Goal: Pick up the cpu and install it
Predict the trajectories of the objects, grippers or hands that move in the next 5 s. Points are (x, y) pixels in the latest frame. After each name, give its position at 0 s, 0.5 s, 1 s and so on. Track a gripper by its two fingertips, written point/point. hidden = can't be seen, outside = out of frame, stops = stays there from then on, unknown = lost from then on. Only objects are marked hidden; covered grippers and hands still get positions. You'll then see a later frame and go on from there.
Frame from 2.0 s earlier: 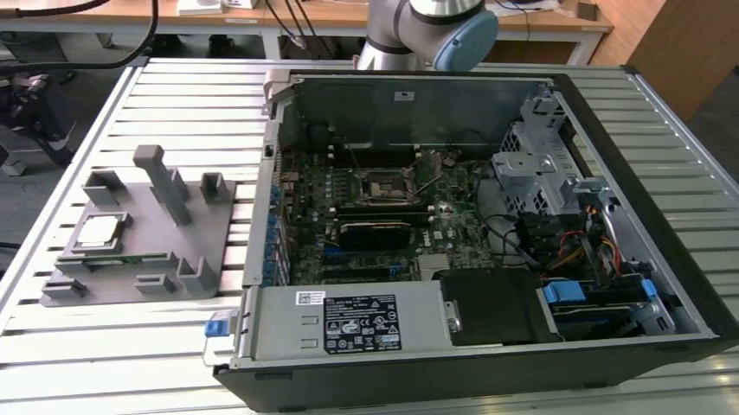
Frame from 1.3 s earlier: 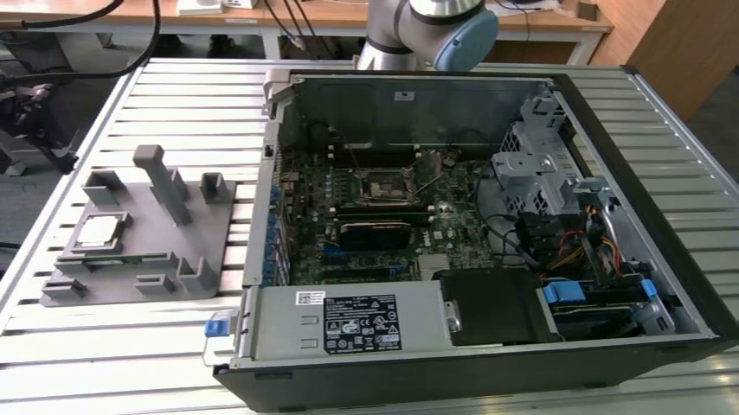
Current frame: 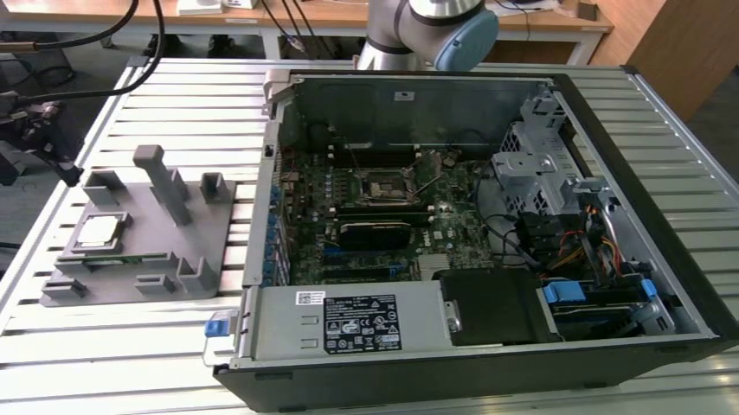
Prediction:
gripper: (83, 202)/(28, 203) (85, 205)/(31, 206) (87, 208)/(33, 209) (88, 210)/(35, 211) (90, 212)/(37, 213) (91, 214)/(39, 215) (93, 215)/(40, 218) (95, 218)/(42, 220) (97, 220)/(44, 223) (99, 222)/(47, 226) (101, 224)/(50, 228)

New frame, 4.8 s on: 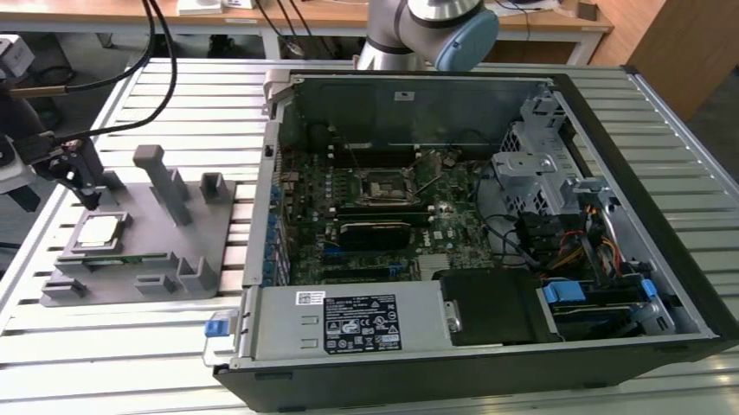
gripper: (100, 224)/(49, 227) (102, 225)/(51, 229) (105, 227)/(55, 230) (108, 229)/(58, 233) (110, 230)/(60, 234) (112, 231)/(63, 235) (114, 232)/(66, 236) (116, 232)/(68, 236) (120, 232)/(67, 237) (122, 235)/(69, 240) (123, 237)/(72, 242)

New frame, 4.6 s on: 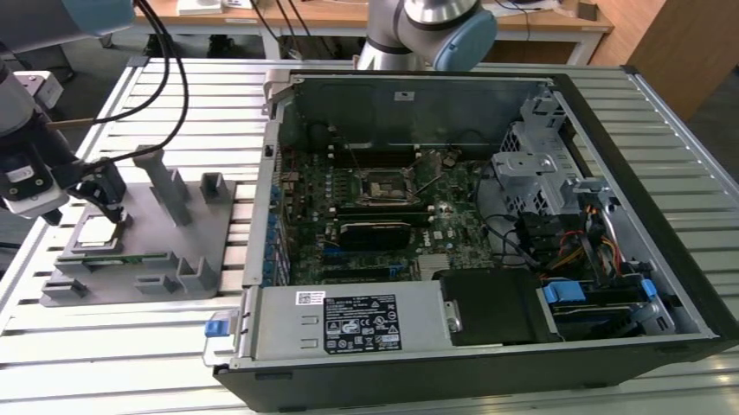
gripper: (122, 235)/(70, 240) (124, 238)/(72, 242) (125, 240)/(74, 244) (127, 241)/(76, 246) (127, 242)/(76, 246) (128, 242)/(77, 247) stops

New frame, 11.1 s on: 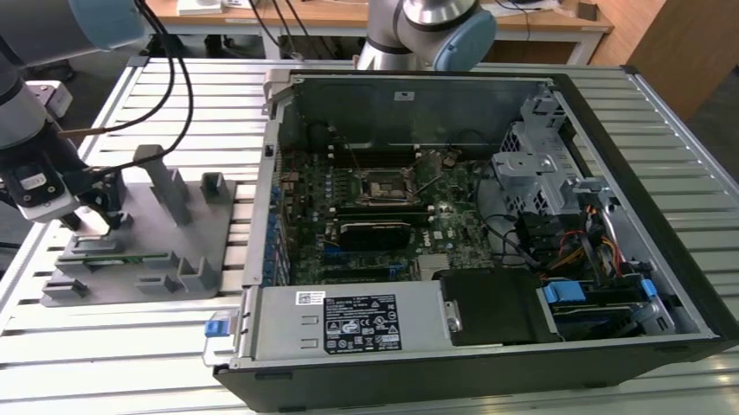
silver square CPU: (92, 222) (91, 221) (89, 219) (88, 217) (87, 216) (86, 215) (85, 214) (83, 212) (82, 211) (79, 208) (76, 204)
gripper: (122, 242)/(88, 244) (120, 240)/(86, 243) (119, 239)/(85, 242) (118, 237)/(84, 240) (117, 236)/(83, 239) (117, 236)/(82, 238) (115, 234)/(81, 237) (114, 233)/(79, 236) (113, 231)/(78, 234) (111, 228)/(75, 231) (107, 224)/(71, 227)

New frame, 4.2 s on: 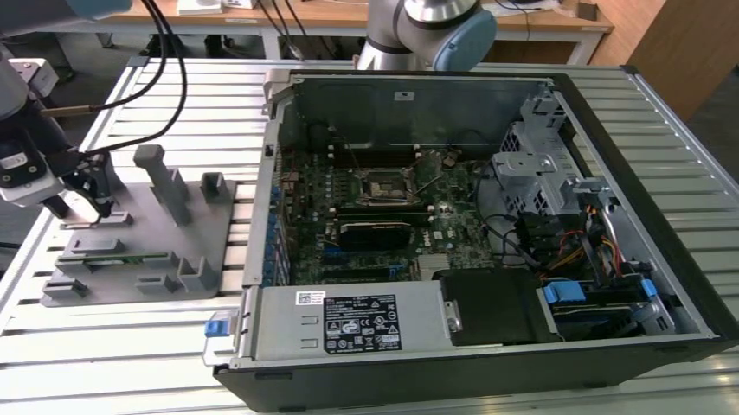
silver square CPU: (81, 210) (78, 206) (74, 202) (70, 197) (65, 192) (59, 186) (51, 177) (43, 168) (35, 160) (28, 151) (22, 143)
gripper: (112, 230)/(77, 233) (109, 227)/(73, 229) (106, 222)/(69, 225) (101, 217)/(65, 220) (98, 212)/(60, 215) (93, 207)/(55, 210) (87, 200)/(48, 203) (81, 192)/(41, 195) (75, 185)/(34, 187) (69, 176)/(27, 179) (63, 168)/(20, 171)

